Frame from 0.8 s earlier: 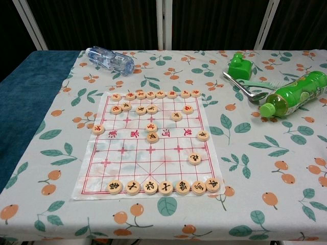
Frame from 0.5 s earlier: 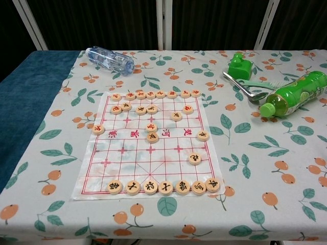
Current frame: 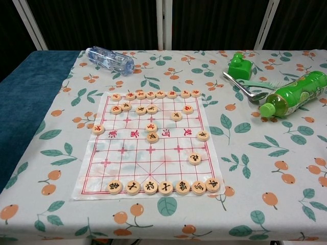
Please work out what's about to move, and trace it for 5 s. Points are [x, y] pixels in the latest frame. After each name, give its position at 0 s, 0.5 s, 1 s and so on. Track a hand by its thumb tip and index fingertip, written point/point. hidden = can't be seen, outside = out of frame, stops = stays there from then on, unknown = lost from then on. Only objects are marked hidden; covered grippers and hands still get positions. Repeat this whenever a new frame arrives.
wooden chess piece with black character: [152, 137] [152, 137] [152, 137] [152, 137] [152, 137] [152, 137] [152, 137] [152, 136] [151, 134] [149, 132] [150, 125]
five-fingered robot hand: outside [39, 118]/[72, 67] [92, 131]/[123, 94] [137, 142]/[164, 118] [141, 143]/[163, 126] [143, 143]/[159, 131] [146, 143]/[159, 134] [149, 143]/[160, 136] [148, 141]/[158, 134] [146, 139]/[155, 130] [148, 133]/[157, 124]

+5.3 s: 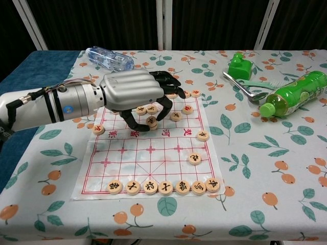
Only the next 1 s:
five-fingered robot hand: [149, 129]/[158, 120] [147, 128]/[165, 116] [89, 109]/[115, 73]

